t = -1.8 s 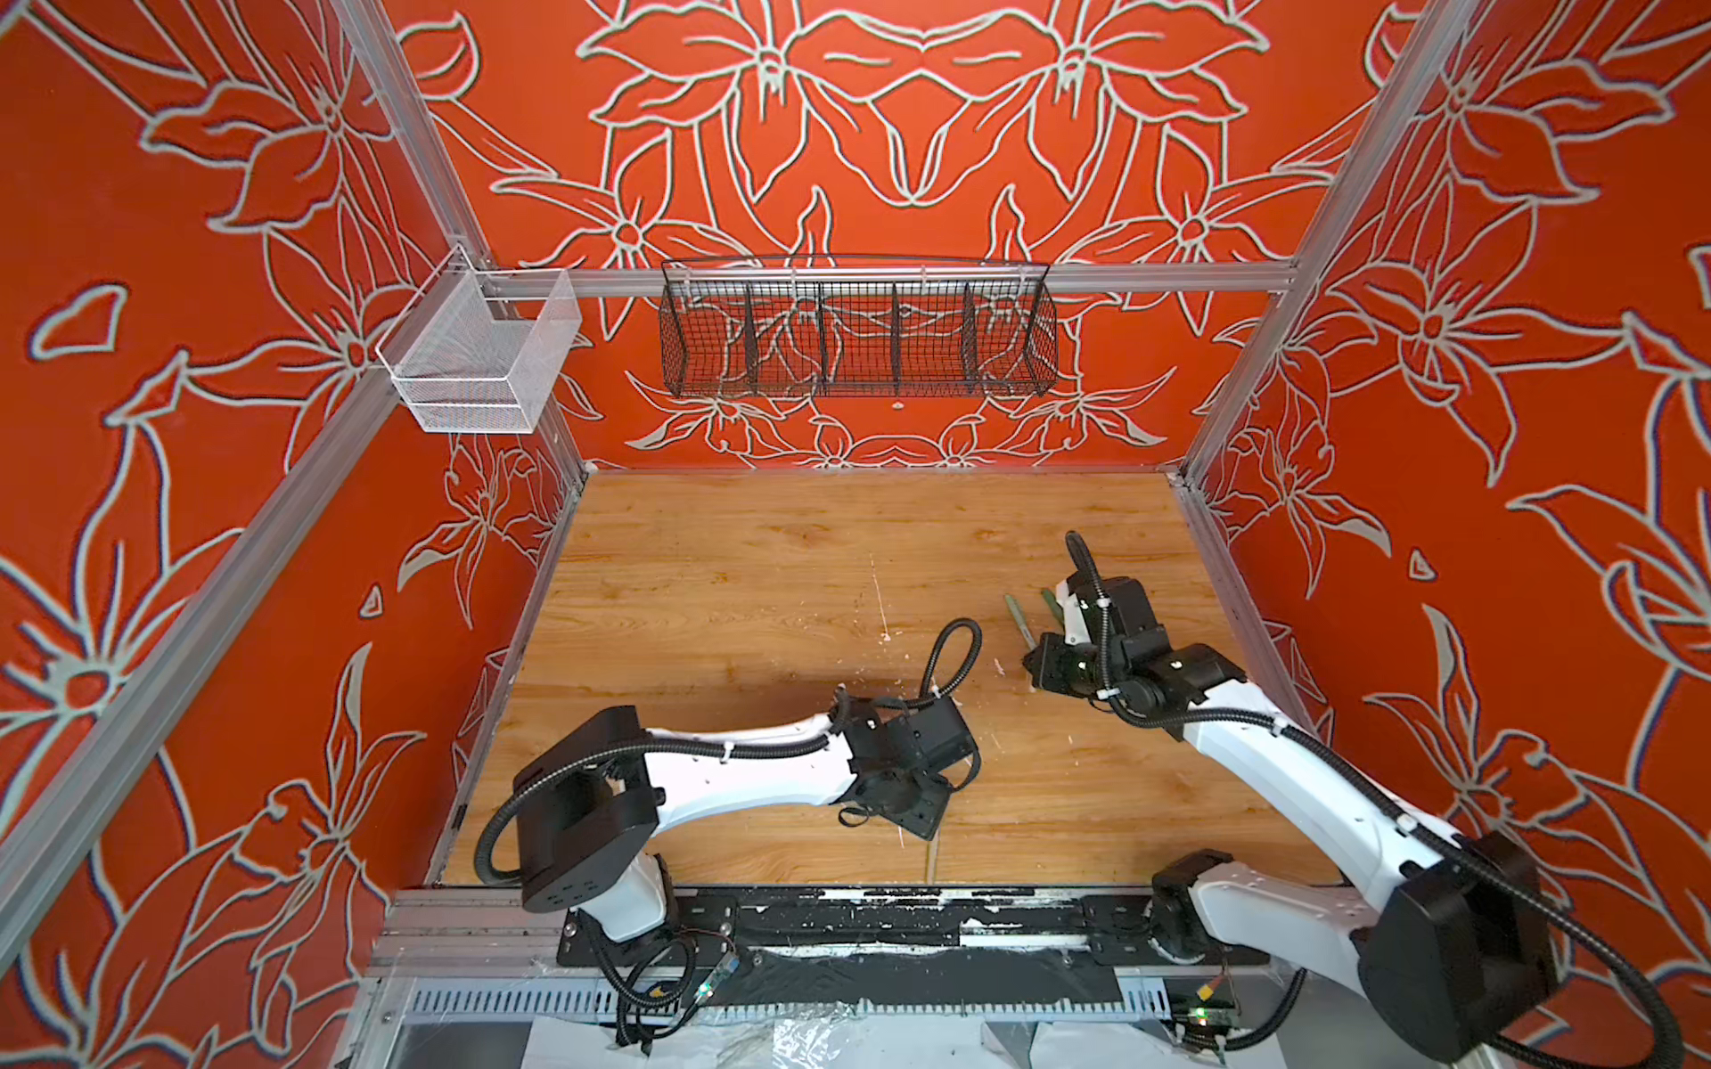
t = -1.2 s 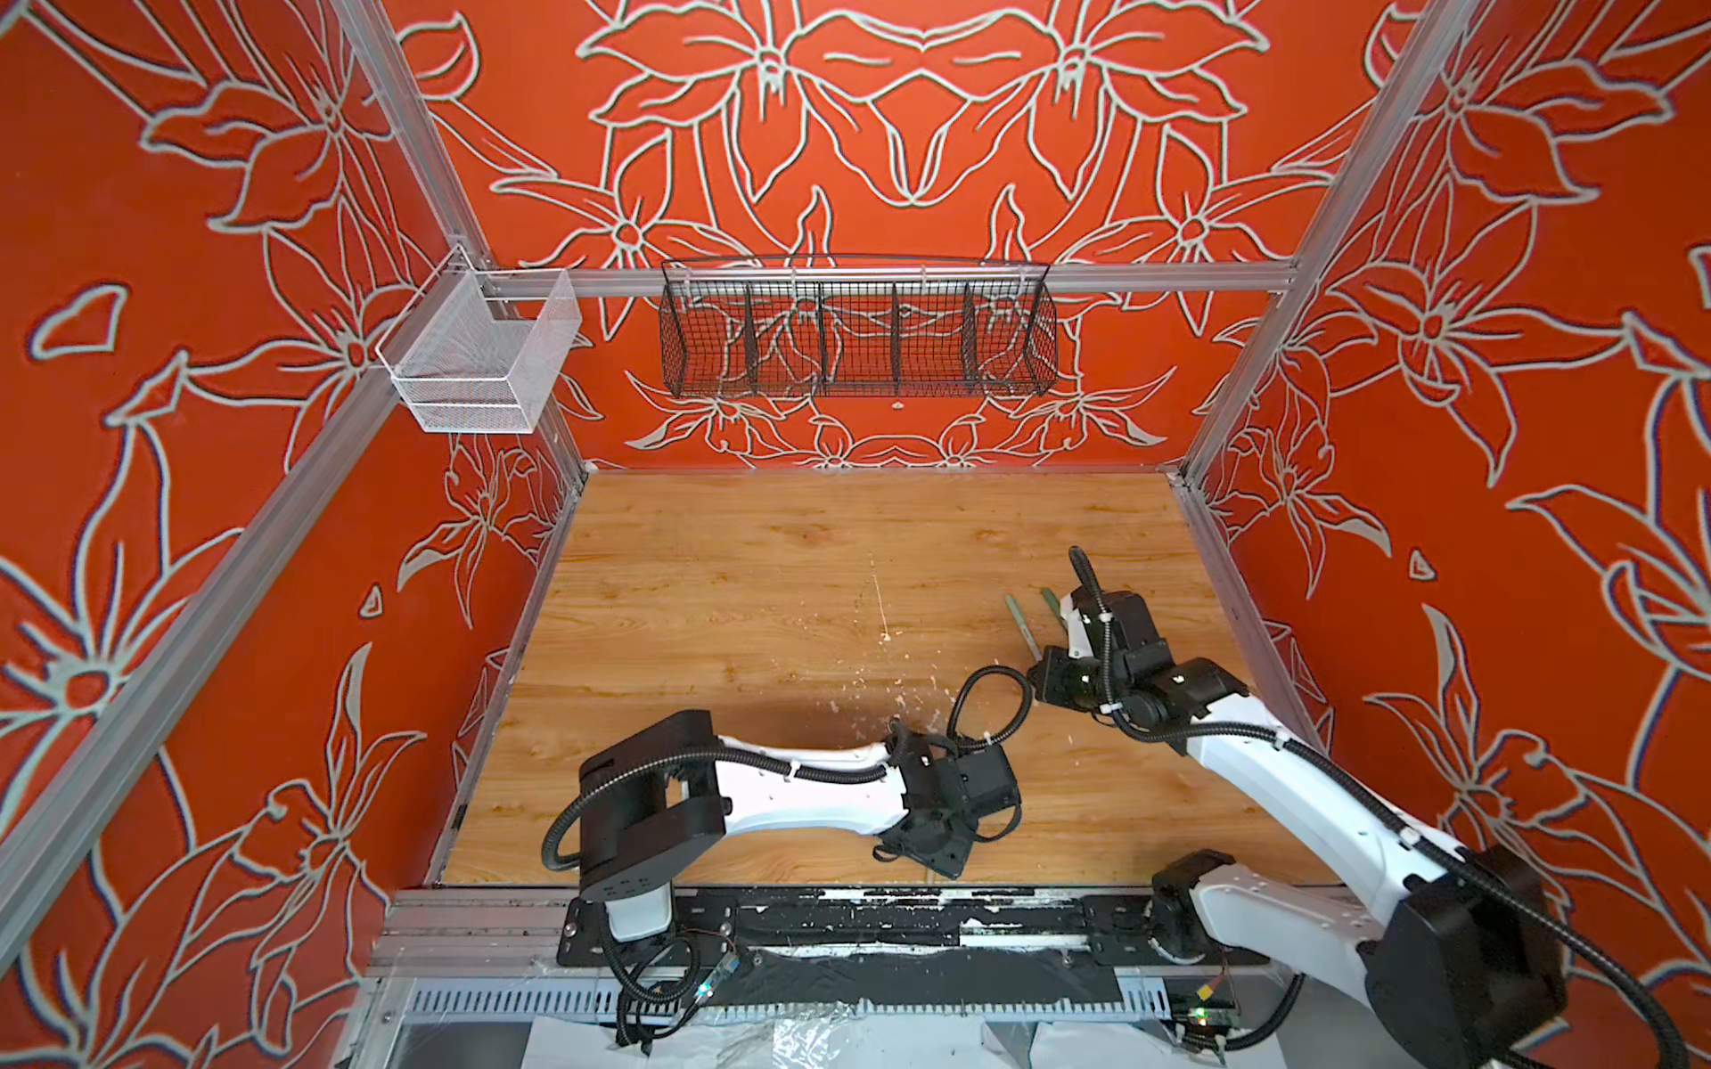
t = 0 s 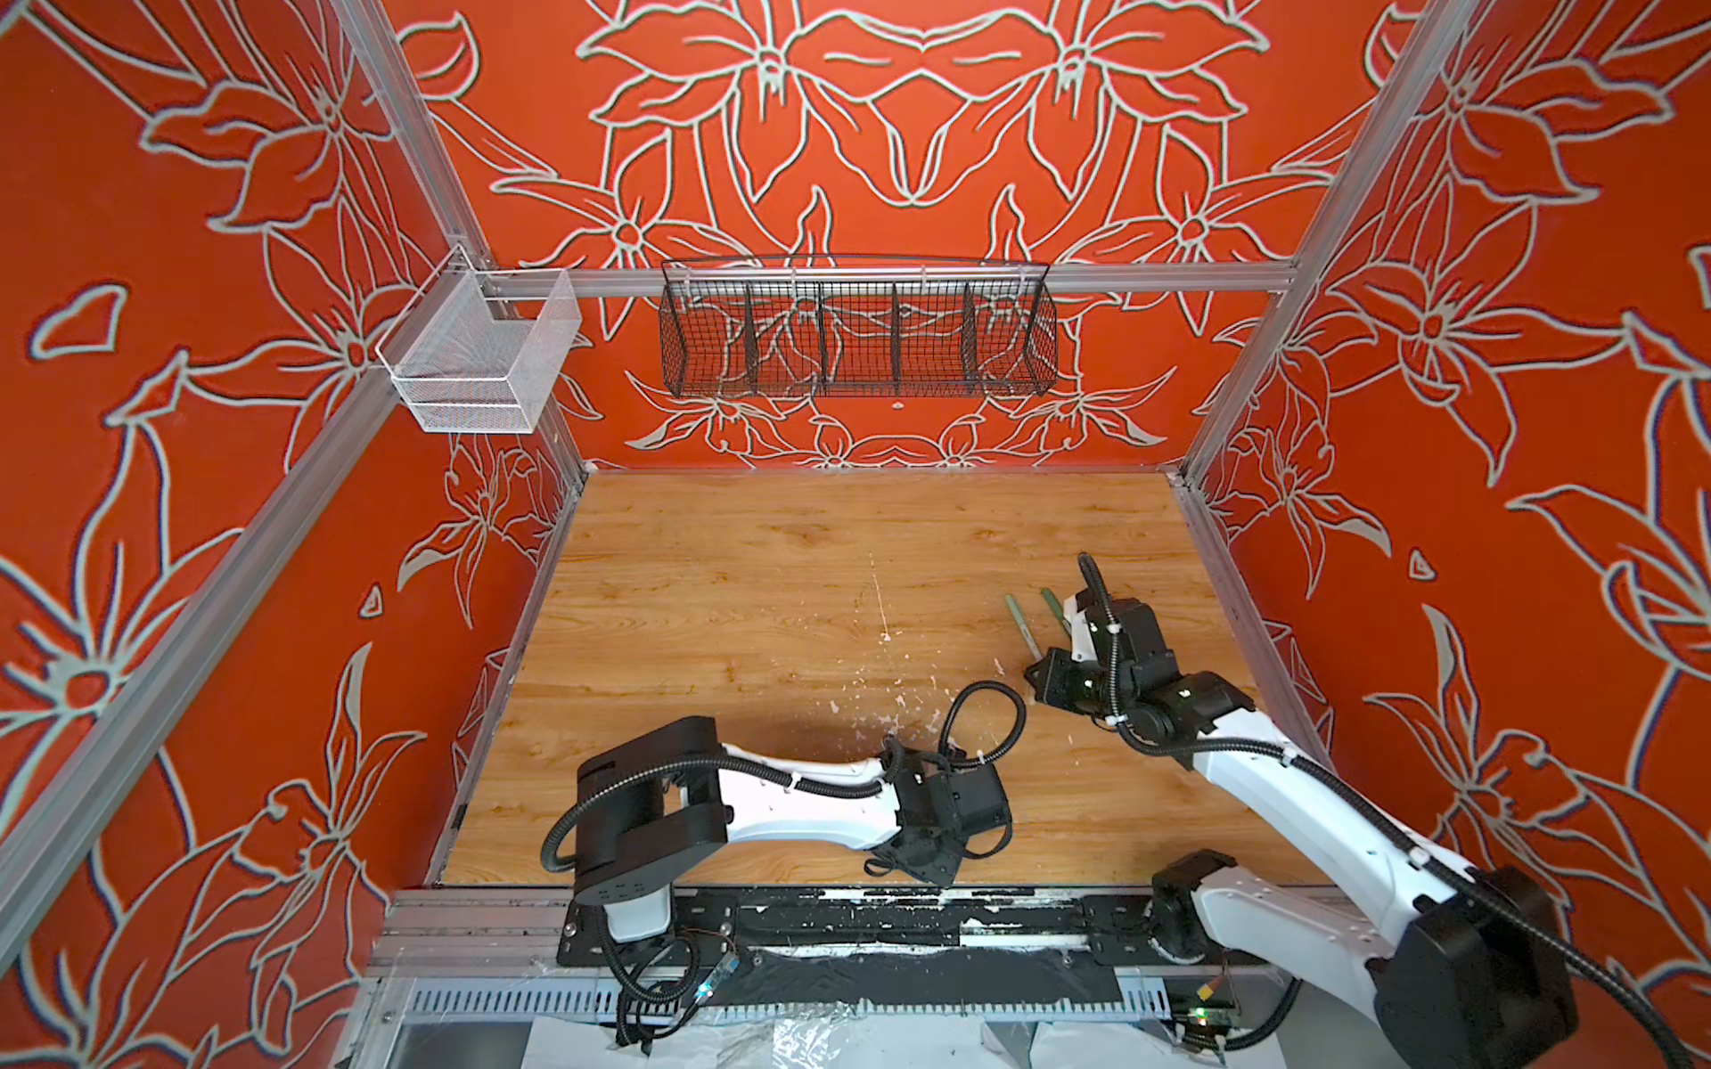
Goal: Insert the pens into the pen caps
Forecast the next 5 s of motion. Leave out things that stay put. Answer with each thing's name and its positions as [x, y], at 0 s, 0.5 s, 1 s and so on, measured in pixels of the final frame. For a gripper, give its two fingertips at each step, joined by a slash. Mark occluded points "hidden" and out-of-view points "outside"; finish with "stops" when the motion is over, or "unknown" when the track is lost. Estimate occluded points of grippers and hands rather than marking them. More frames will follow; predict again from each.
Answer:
beige pen cap: hidden [1032, 673] [1040, 614] [1045, 583] [1040, 590] stops
robot's left gripper: [922, 855]/[926, 857] [912, 809]/[916, 811] [957, 711]/[960, 714] [986, 684]/[988, 687] stops
robot's right gripper: [1030, 673]/[1035, 674] [1031, 649]/[1036, 651] [1034, 585]/[1038, 587] [1055, 555]/[1057, 556] [1047, 562]/[1049, 562] [1046, 571]/[1049, 571] [1039, 579]/[1041, 578] [1044, 580]/[1047, 579] stops

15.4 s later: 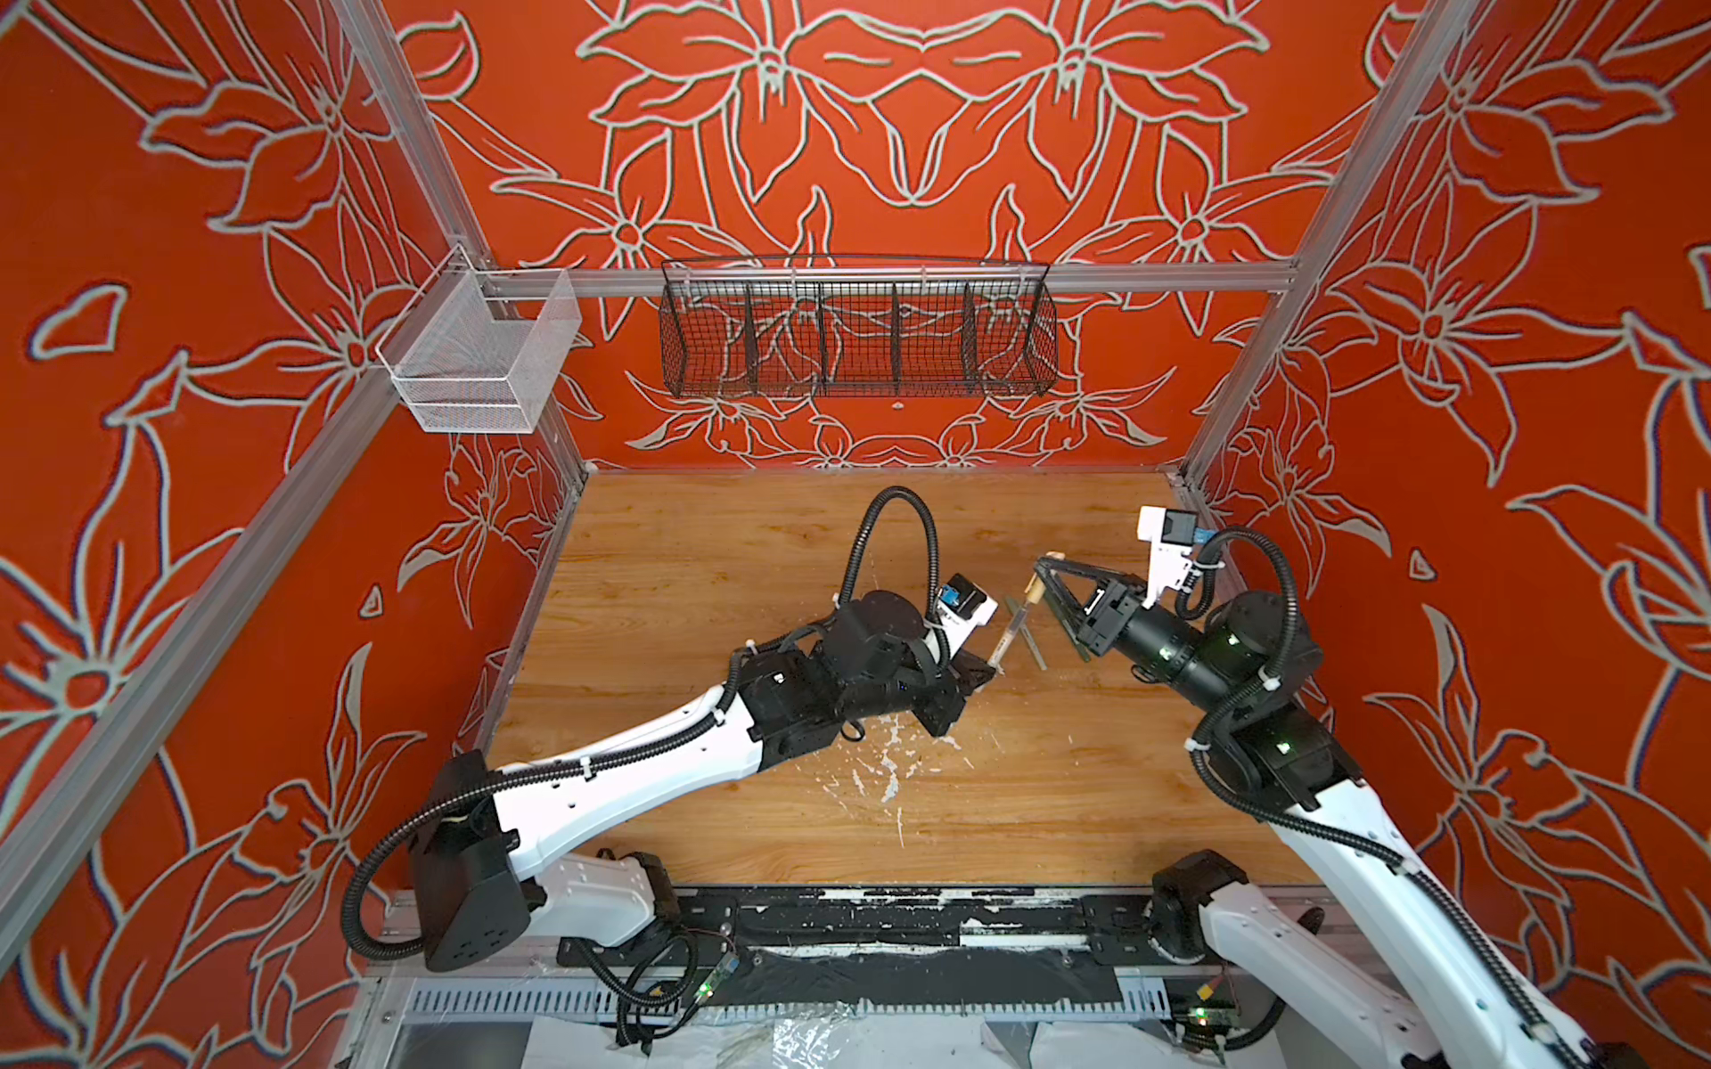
beige pen: [1000, 649] [1000, 649] [995, 657] [976, 676] hidden hidden hidden hidden hidden [995, 673] [986, 665]
beige pen cap: [1035, 585] [1032, 588] [1047, 591] [1072, 593] hidden hidden hidden hidden [1051, 649] [1051, 594] [1034, 591]
robot's left gripper: [989, 671]/[991, 673] [989, 670]/[992, 672] [990, 669]/[992, 671] [945, 716]/[947, 718] [909, 782]/[911, 783] [898, 786]/[920, 804] [901, 768]/[927, 788] [911, 785]/[924, 795] [917, 786]/[920, 788] [990, 690]/[992, 692] [972, 688]/[974, 690]
robot's right gripper: [1040, 561]/[1043, 560] [1039, 563]/[1042, 563] [1055, 563]/[1058, 563] [1073, 577]/[1078, 578] [1061, 626]/[1066, 628] [1061, 628]/[1067, 629] [1060, 628]/[1065, 629] [1064, 635]/[1070, 636] [1055, 633]/[1061, 634] [1059, 564]/[1063, 564] [1045, 562]/[1048, 563]

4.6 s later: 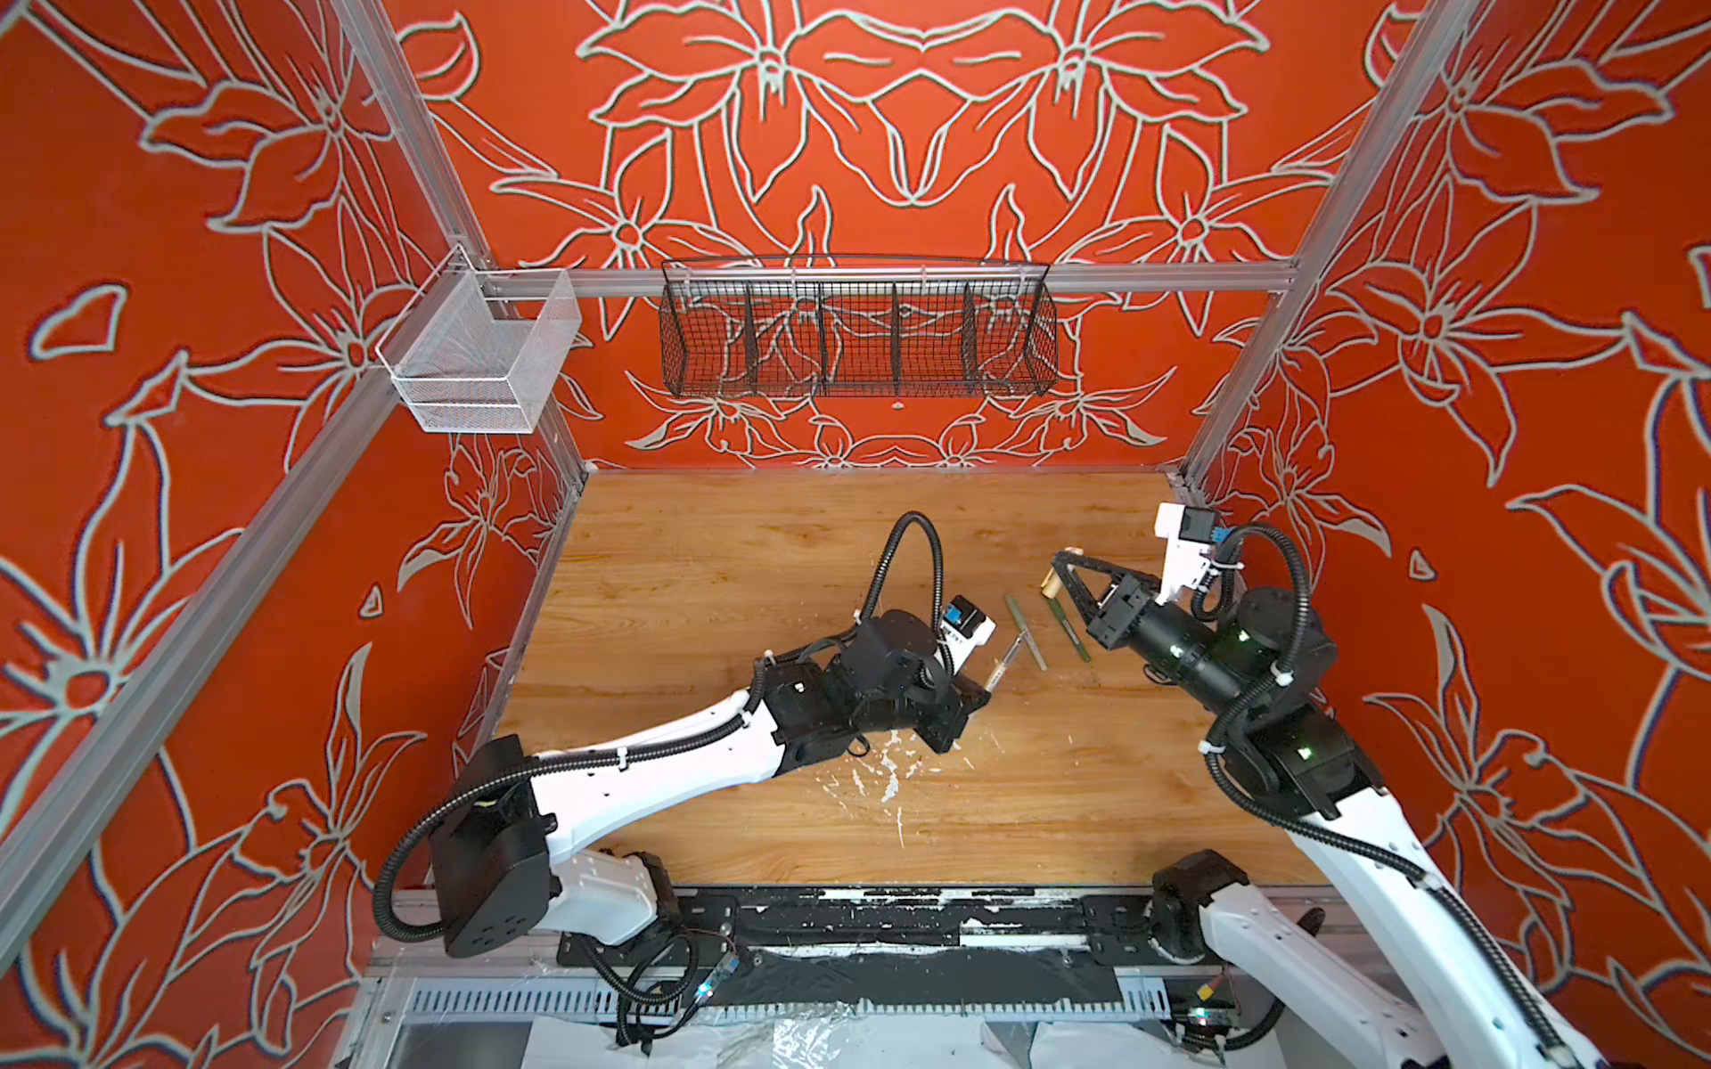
beige pen cap: [1051, 580] [1029, 593] [1025, 593] [1020, 610] stops
robot's right gripper: [1056, 557]/[1060, 557] [1035, 569]/[1038, 569] [1030, 569]/[1033, 569] [1026, 585]/[1029, 585] [1018, 595]/[1021, 595] [1015, 595]/[1017, 595] [1031, 583]/[1034, 583] [1027, 583]/[1029, 583] [1021, 589]/[1023, 589] stops

